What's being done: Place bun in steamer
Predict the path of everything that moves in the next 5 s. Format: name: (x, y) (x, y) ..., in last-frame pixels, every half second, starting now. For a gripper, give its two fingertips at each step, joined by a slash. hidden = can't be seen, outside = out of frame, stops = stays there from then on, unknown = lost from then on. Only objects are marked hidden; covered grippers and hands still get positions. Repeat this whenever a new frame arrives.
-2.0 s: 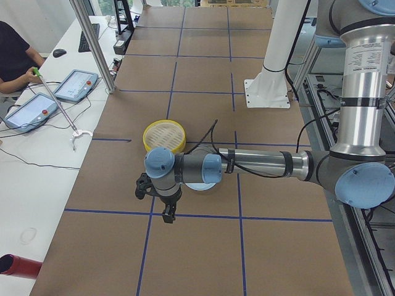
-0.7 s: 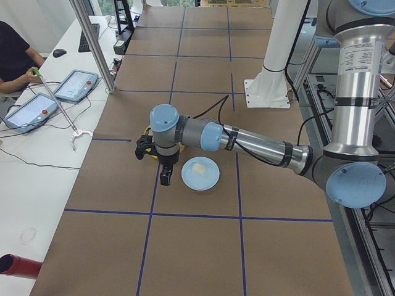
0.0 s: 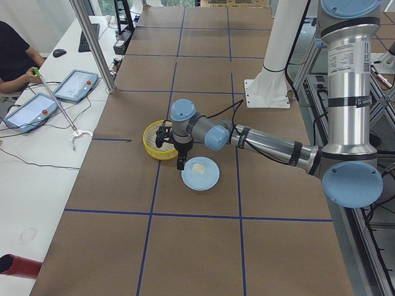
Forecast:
pale cream bun: (199, 168) (199, 168) (199, 168) (199, 168) (199, 168) (199, 168) (199, 168) (198, 167) (198, 166) (197, 164) (194, 156)
robot's left gripper: (182, 169)/(186, 152) (184, 165)/(189, 150) (189, 166)/(193, 151) (193, 174)/(197, 159) (197, 178)/(201, 163) (199, 177)/(202, 163) (199, 176)/(202, 165) (199, 173)/(201, 167) (199, 171)/(200, 168) (199, 169)/(200, 165) (197, 160)/(199, 157)

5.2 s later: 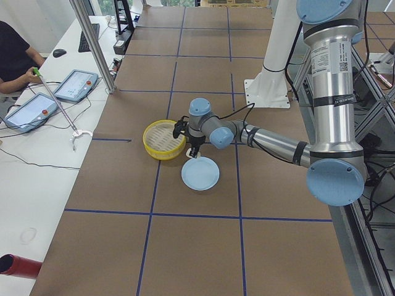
pale cream bun: (193, 154) (181, 142) (169, 131) (161, 126) (165, 131) (165, 135) (165, 136) (165, 136) (165, 137) hidden (165, 137)
robot's left gripper: (195, 158)/(196, 155) (183, 150)/(185, 147) (167, 134)/(168, 131) (164, 131)/(165, 128) (167, 135)/(168, 132) (166, 139)/(168, 136) (164, 142)/(169, 133) (162, 136)/(168, 124) (152, 140)/(160, 127) (142, 182)/(153, 164) (158, 217)/(167, 195)

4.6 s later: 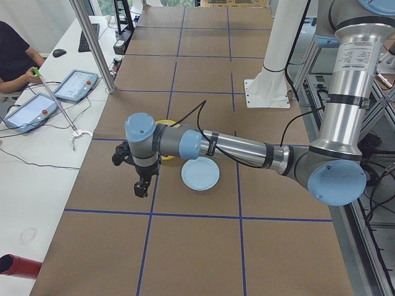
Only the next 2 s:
robot's left gripper: (145, 195)/(156, 175) (160, 219)/(168, 197) (164, 224)/(169, 201) (166, 223)/(171, 201) (170, 223)/(175, 201)

